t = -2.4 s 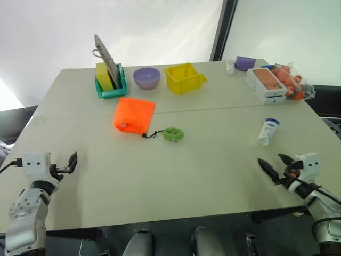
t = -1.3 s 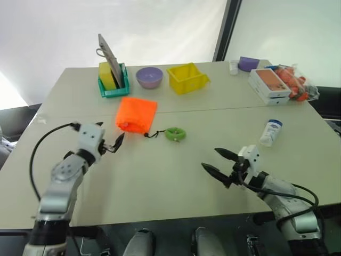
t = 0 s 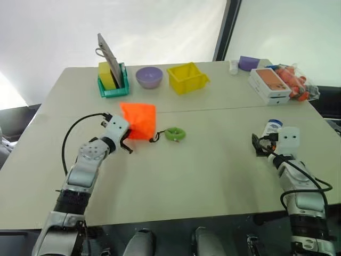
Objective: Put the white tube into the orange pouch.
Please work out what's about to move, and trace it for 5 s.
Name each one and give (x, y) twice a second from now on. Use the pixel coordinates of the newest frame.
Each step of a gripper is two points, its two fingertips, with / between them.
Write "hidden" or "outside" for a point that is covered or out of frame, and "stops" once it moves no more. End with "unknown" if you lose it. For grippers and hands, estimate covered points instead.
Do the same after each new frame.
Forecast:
white tube with blue cap: (269, 132) (267, 131) (249, 132) (165, 153) (160, 144) hidden hidden (138, 142) (136, 143) (134, 146) (129, 150)
orange drawstring pouch: (139, 121) (136, 125) (136, 125) (136, 124) (140, 127) (139, 132) (138, 138) (133, 141) (130, 144) (128, 145) (125, 150)
green pull ring: (174, 134) (174, 134) (174, 134) (174, 134) (172, 134) (171, 134) (171, 134) (169, 136) (169, 136) (168, 136) (161, 142)
left gripper: (125, 124)/(131, 130) (133, 133)/(137, 135) (135, 133)/(138, 135) (141, 132)/(143, 133) (147, 136)/(148, 137) (150, 144)/(150, 145) (152, 153)/(152, 155) (141, 150)/(142, 152) (136, 154)/(136, 156) (132, 160)/(132, 162) (119, 167)/(119, 169)
right gripper: (253, 134)/(274, 132) (257, 133)/(273, 132) (245, 137)/(255, 135) (168, 163)/(176, 151) (159, 152)/(167, 143) (149, 146)/(156, 137) (147, 147)/(152, 136) (152, 165)/(159, 148) (150, 158)/(153, 153) (139, 149)/(141, 147) (154, 153)/(158, 144)

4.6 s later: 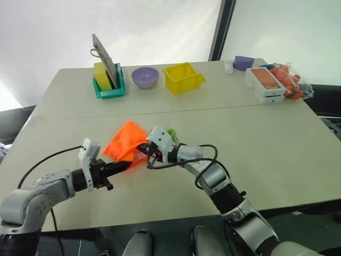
white tube with blue cap: (133, 147) (128, 151) (128, 153) (131, 153) (135, 152) (135, 152) hidden hidden hidden hidden hidden
orange drawstring pouch: (127, 146) (124, 151) (125, 153) (131, 150) (134, 151) (134, 151) (135, 150) (136, 150) (142, 150) (141, 152) (142, 155)
green pull ring: (168, 137) (159, 143) (160, 144) (184, 144) (191, 140) (188, 137) (189, 136) (190, 135) (202, 143) (197, 151) (206, 164)
left gripper: (131, 162)/(131, 163) (116, 169)/(116, 170) (112, 154)/(122, 161) (113, 137)/(123, 143) (136, 131)/(146, 147) (141, 135)/(148, 153) (139, 137)/(147, 155) (141, 139)/(150, 157) (142, 138)/(152, 156) (150, 132)/(157, 152) (161, 136)/(164, 158)
right gripper: (136, 148)/(138, 146) (158, 155)/(163, 144) (156, 155)/(161, 146) (182, 151)/(185, 148) (188, 148)/(191, 144) (185, 144)/(189, 140) (184, 142)/(189, 138) (187, 140)/(191, 136) (198, 150)/(202, 146) (195, 160)/(199, 155) (205, 174)/(207, 168)

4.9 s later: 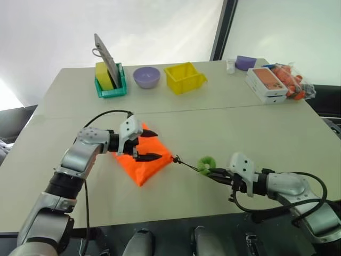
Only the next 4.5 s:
orange drawstring pouch: (142, 155) (142, 154) (142, 156) (143, 156) (143, 156) (143, 154) (142, 152) (140, 150) (136, 148) (135, 147)
green pull ring: (207, 165) (201, 159) (196, 161) (196, 162) (199, 162) (201, 149) (203, 137) (207, 131) (215, 129) (216, 132)
left gripper: (158, 135)/(162, 156) (176, 141)/(172, 163) (179, 153)/(170, 172) (178, 154)/(171, 172) (180, 155)/(174, 173) (179, 152)/(175, 164) (178, 149)/(176, 155) (173, 149)/(172, 153) (161, 154)/(160, 159) (158, 149)/(157, 162)
right gripper: (206, 175)/(208, 170) (200, 169)/(203, 163) (195, 171)/(198, 165) (195, 172)/(198, 167) (198, 171)/(201, 167) (200, 159)/(202, 155) (201, 146)/(204, 142) (204, 140)/(207, 136) (212, 137)/(216, 134) (213, 140)/(220, 133)

